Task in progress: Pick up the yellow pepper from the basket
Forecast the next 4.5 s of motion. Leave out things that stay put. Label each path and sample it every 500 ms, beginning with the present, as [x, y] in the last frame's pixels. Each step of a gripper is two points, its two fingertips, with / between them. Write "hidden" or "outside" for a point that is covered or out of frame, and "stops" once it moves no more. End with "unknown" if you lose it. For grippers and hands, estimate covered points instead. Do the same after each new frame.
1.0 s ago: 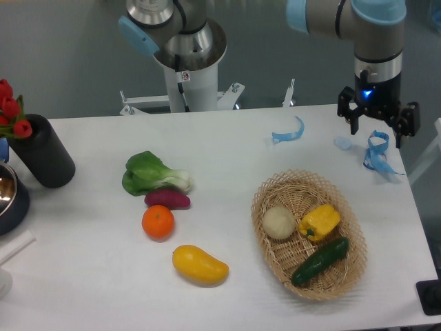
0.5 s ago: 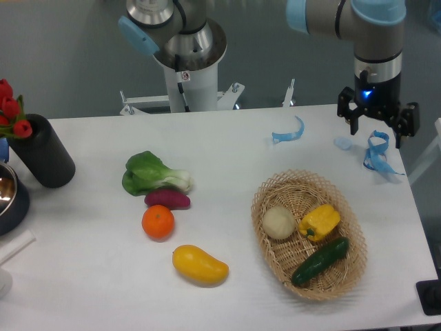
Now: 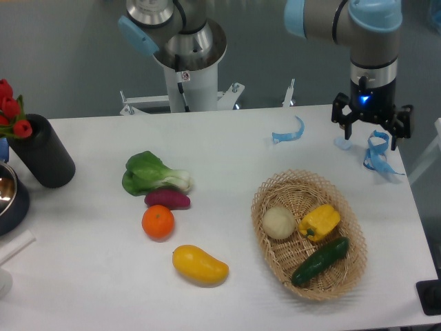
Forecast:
yellow bell pepper: [320, 222] [320, 222] [320, 222] [320, 222] [320, 222] [320, 222] [314, 221] [319, 216] [344, 187] [364, 163]
gripper: [392, 146]/[350, 137] [362, 176]/[320, 170] [347, 204]/[311, 188] [338, 219]/[304, 200] [343, 225]/[309, 205] [339, 228]/[307, 208] [330, 228]/[304, 212] [324, 222]/[318, 218] [353, 195]/[346, 192] [372, 151]/[364, 149]

